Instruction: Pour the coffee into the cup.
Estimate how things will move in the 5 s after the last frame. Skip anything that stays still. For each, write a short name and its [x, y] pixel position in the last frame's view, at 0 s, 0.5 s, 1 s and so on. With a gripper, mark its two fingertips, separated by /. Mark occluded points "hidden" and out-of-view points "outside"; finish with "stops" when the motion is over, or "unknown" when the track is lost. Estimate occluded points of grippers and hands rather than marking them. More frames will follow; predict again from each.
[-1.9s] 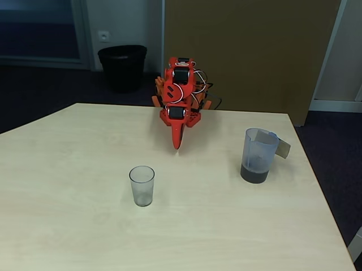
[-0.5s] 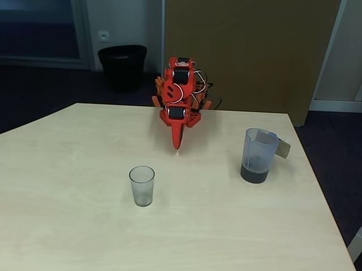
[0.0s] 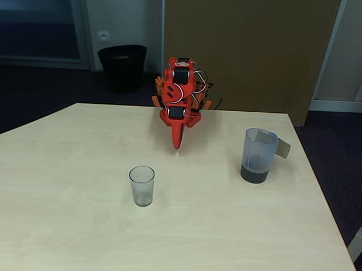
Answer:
gripper: [177, 150]/[177, 150] [177, 150]/[177, 150] [177, 150]/[177, 150] [177, 150]/[177, 150] [179, 150]/[179, 150] [196, 150]/[196, 150] [211, 147]/[211, 147] [230, 138]/[230, 138] [246, 133]/[244, 135] [251, 135]/[247, 138] [255, 134]/[249, 139]

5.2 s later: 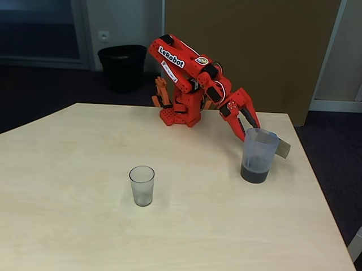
translucent blue pitcher: [261, 154] [261, 154] [261, 154] [260, 157] [261, 159] [267, 161] [260, 162] [241, 159] [222, 157] [209, 153] [205, 149]
gripper: [261, 132]/[252, 140] [268, 131]/[260, 139] [278, 136]/[270, 144] [286, 139]/[279, 146] [286, 146]/[279, 153] [285, 148]/[285, 148] [278, 153]/[278, 153] [256, 160]/[255, 160] [238, 155]/[237, 155] [237, 148]/[237, 148] [238, 142]/[237, 142]

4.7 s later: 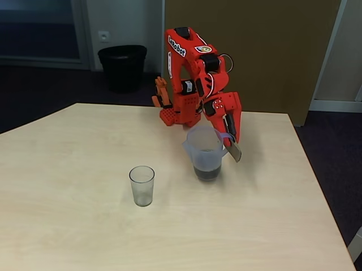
translucent blue pitcher: [208, 151] [203, 148] [199, 151] [194, 161] [188, 166] [182, 169] [183, 170] [186, 168] [181, 164] [180, 162] [179, 161]
gripper: [237, 146]/[236, 146] [237, 142]/[236, 142] [232, 136]/[232, 136] [227, 151]/[226, 151] [219, 150]/[218, 150] [208, 153]/[207, 153] [207, 152]/[206, 153] [206, 146]/[205, 146] [198, 141]/[198, 141] [193, 137]/[192, 137] [194, 136]/[193, 137]

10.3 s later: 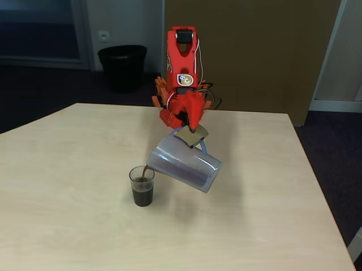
translucent blue pitcher: [185, 159] [178, 167] [171, 169] [197, 167] [238, 167] [258, 167] [262, 171] [261, 174] stops
gripper: [192, 129]/[192, 130] [193, 139]/[192, 139] [193, 150]/[193, 150] [232, 148]/[231, 148] [270, 157]/[270, 157] [281, 156]/[281, 157] [284, 160]/[284, 161] [284, 162]/[280, 165] [280, 161]/[275, 165] [275, 156]/[269, 160] [265, 145]/[259, 148]

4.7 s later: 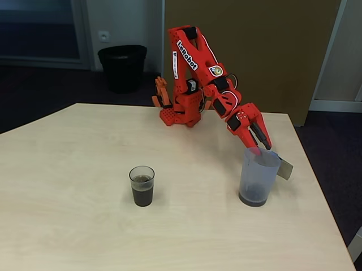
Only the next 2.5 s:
gripper: [272, 151]/[266, 155] [261, 139]/[255, 142] [228, 146]/[228, 146] [199, 154]/[199, 154] [178, 150]/[178, 150] [174, 150]/[174, 150]

